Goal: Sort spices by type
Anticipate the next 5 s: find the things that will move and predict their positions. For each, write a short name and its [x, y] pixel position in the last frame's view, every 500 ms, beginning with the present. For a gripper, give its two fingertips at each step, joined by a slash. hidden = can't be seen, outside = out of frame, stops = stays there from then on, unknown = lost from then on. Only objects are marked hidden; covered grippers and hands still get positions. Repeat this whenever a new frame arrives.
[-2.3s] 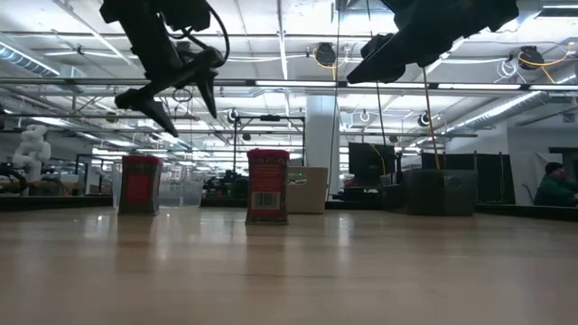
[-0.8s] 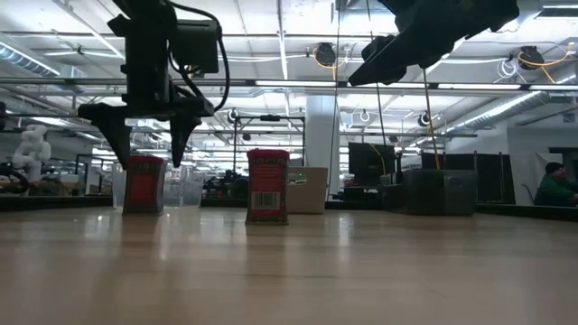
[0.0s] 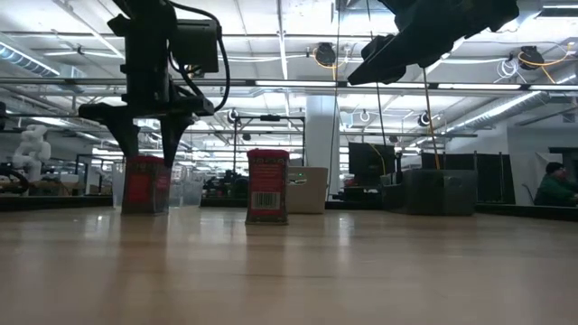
red paprika tin: [146, 185] [168, 155] [191, 125] [175, 126] [162, 157] [156, 174] [157, 182] [154, 184] stops
robot's left gripper: [133, 169]/[164, 167] [151, 158]/[178, 154] [182, 112]/[206, 106] [162, 114]/[182, 112] [158, 145]/[177, 145] [152, 164]/[171, 164] [152, 175]/[171, 174] [143, 175]/[166, 177] [151, 150]/[174, 152] [175, 102]/[192, 92] [198, 81]/[207, 60]

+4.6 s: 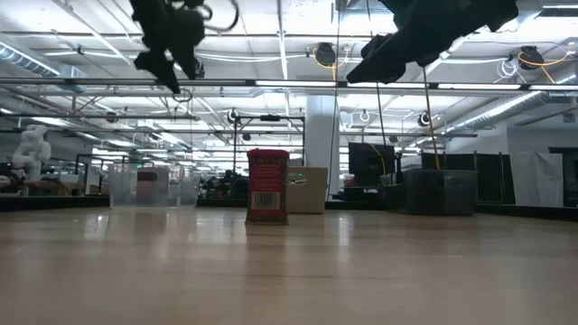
red paprika tin: [267, 186] [267, 186] [267, 186] [267, 186] [267, 186] [267, 186] [267, 186] [267, 186] [264, 186] [245, 186] [220, 186]
robot's left gripper: [178, 95]/[193, 81] [206, 83]/[213, 60] [249, 118]/[274, 94] [245, 140]/[283, 121] [251, 153]/[291, 136] [256, 150]/[295, 134] [279, 125]/[310, 107] [202, 76]/[217, 69] [171, 98]/[184, 92] [179, 96]/[193, 86] [177, 96]/[190, 85]
robot's right gripper: [364, 64]/[348, 77] [364, 64]/[348, 77] [364, 64]/[348, 77] [364, 64]/[348, 77] [364, 64]/[348, 77] [365, 65]/[349, 78] [363, 87]/[348, 99] [340, 166]/[325, 168] [302, 199]/[302, 199] [248, 195]/[248, 195] [216, 215]/[216, 215]

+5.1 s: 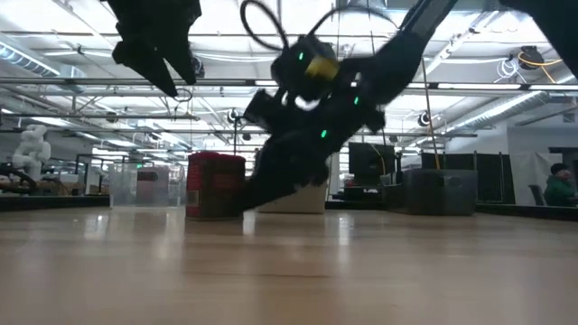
red paprika tin: [215, 186] [215, 186] [215, 186] [215, 186] [214, 186] [214, 186] [213, 180] [210, 148] [190, 111] [183, 118] [176, 148]
robot's left gripper: [175, 97]/[192, 85] [187, 123]/[212, 109] [200, 145]/[229, 133] [202, 157]/[229, 149] [204, 170]/[230, 165] [205, 172]/[231, 168] [206, 173]/[226, 169] [206, 139]/[222, 136] [188, 100]/[202, 101] [178, 104]/[194, 105] [165, 144]/[184, 144]
robot's right gripper: [226, 209]/[226, 209] [292, 140]/[292, 140] [310, 116]/[310, 116] [310, 116]/[310, 116] [310, 115]/[310, 115] [310, 115]/[310, 115] [310, 115]/[310, 115] [311, 116]/[311, 116] [314, 121]/[314, 121] stops

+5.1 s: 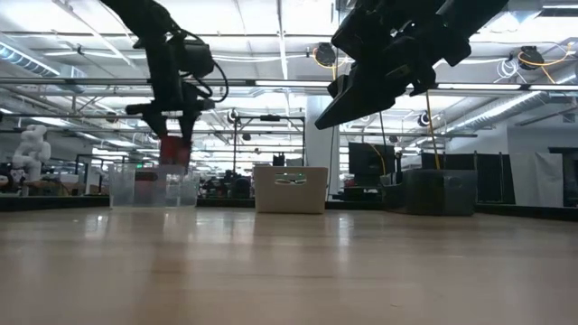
red paprika tin: [174, 154] [179, 161] [176, 171] [173, 178] [171, 179] [170, 184] stops
robot's left gripper: [168, 146]/[187, 146] [172, 151]/[190, 150] [170, 167]/[189, 169] [166, 167]/[186, 169] [164, 167]/[184, 169] [161, 163]/[186, 167] [171, 139]/[194, 137] [153, 120]/[161, 102] [50, 61]/[70, 27] outside outside
robot's right gripper: [317, 124]/[317, 124] [317, 124]/[317, 124] [318, 127]/[318, 127] [318, 127]/[318, 127] [318, 126]/[318, 126] [318, 126]/[318, 126] [318, 126]/[318, 126] [318, 126]/[318, 126] [318, 121]/[318, 121] [318, 116]/[318, 116] [325, 109]/[325, 109]

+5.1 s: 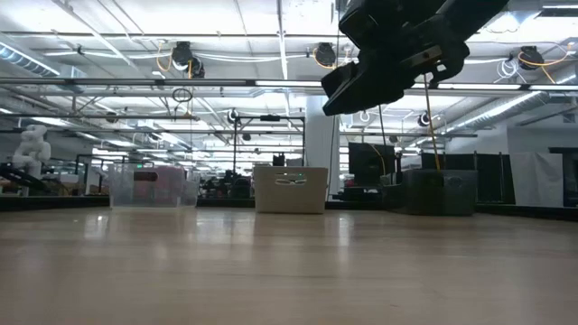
robot's right gripper: [325, 109]/[325, 109] [326, 110]/[326, 110] [326, 110]/[326, 110] [326, 110]/[326, 110] [325, 109]/[325, 109] [328, 112]/[328, 112] [335, 105]/[335, 105] [327, 97]/[327, 97] [308, 99]/[308, 99] [303, 103]/[303, 103] [302, 102]/[302, 102]

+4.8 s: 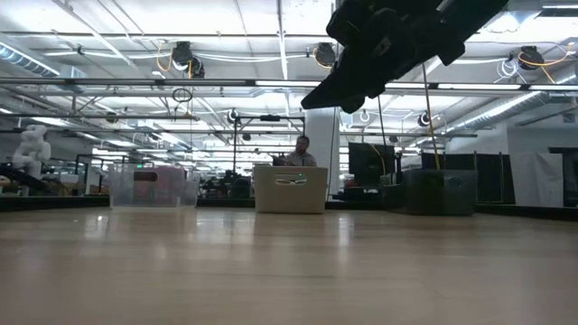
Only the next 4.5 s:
robot's left gripper: outside outside outside outside outside outside outside outside outside [100, 57]/[78, 52]

